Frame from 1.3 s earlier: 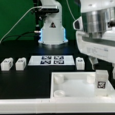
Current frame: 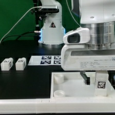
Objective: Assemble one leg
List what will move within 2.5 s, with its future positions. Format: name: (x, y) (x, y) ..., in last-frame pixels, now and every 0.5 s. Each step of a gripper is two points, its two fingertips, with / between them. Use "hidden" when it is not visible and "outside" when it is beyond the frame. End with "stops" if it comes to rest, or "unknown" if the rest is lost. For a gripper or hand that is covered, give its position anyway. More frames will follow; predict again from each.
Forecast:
white square tabletop: (83, 87) (79, 86) (76, 85) (73, 85) stops
white table leg with marker tags: (102, 84) (98, 83) (95, 83) (92, 83) stops
gripper: (89, 84)/(112, 84) (92, 83)/(102, 85) (87, 83)/(97, 86) (85, 79)/(103, 83) (87, 64)/(112, 65) (86, 65)/(112, 65)

